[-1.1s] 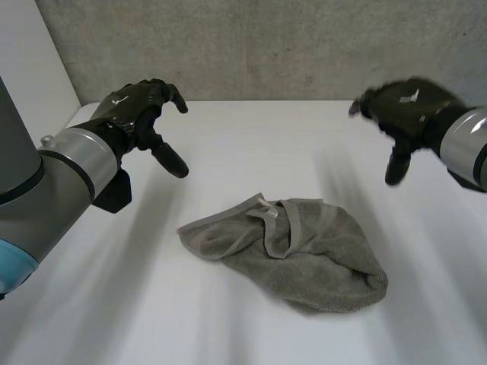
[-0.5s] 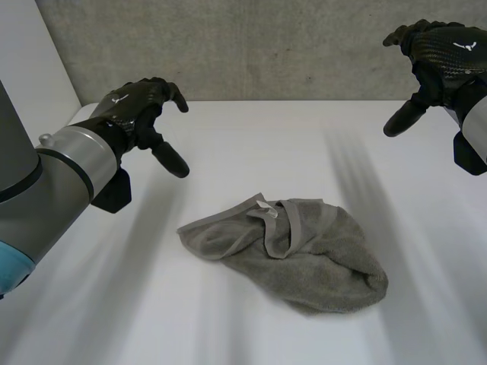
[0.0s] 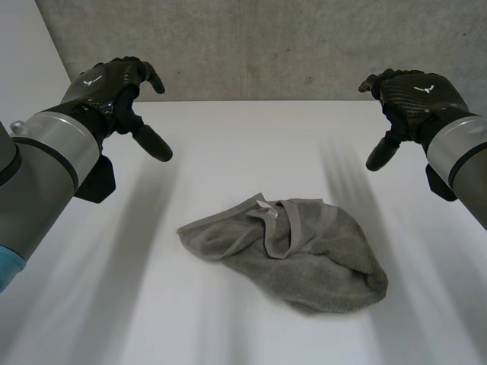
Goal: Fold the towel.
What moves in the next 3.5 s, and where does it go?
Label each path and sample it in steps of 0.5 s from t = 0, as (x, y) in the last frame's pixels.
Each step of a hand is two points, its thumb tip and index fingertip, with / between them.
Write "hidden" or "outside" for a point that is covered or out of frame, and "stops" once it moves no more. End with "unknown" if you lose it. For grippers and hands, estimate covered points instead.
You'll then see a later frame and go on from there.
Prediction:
gray towel: (295, 251) (295, 251) (293, 247) (273, 187) (240, 94) (265, 220) stops
left robot hand: (167, 157)/(162, 92) (193, 222)/(200, 166) (209, 246)/(220, 208) (188, 173)/(193, 155) (134, 114)/(139, 88) (153, 268)/(164, 233) (145, 265)/(158, 232) (143, 265)/(156, 233)
right robot hand: (371, 167)/(360, 90) (334, 214)/(309, 158) (304, 229)/(275, 193) (303, 163)/(282, 136) (351, 105)/(328, 69) (359, 229)/(339, 191) (351, 224)/(333, 166) (312, 221)/(301, 195)

